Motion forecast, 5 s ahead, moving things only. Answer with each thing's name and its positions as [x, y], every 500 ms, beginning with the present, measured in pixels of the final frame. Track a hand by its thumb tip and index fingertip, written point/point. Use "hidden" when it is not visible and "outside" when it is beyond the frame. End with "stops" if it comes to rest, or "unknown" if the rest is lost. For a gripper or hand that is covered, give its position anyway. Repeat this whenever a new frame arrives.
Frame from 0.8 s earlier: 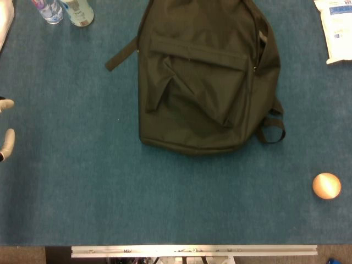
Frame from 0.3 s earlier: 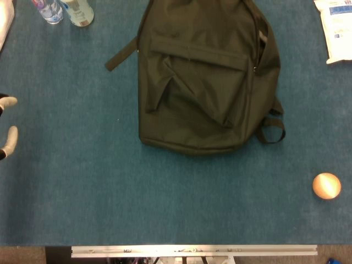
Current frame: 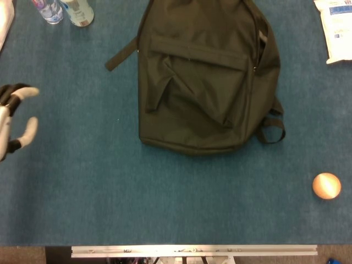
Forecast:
five-fingered robot hand: [34, 118]/[37, 91] [83, 103]/[91, 75] [119, 96]/[126, 65] [144, 104]/[152, 74] [149, 121]/[160, 98] [153, 116]/[166, 85] [152, 125]/[165, 99] [153, 127]/[167, 101] [152, 128]/[166, 101] [95, 119]/[105, 87] [21, 129]/[19, 96]

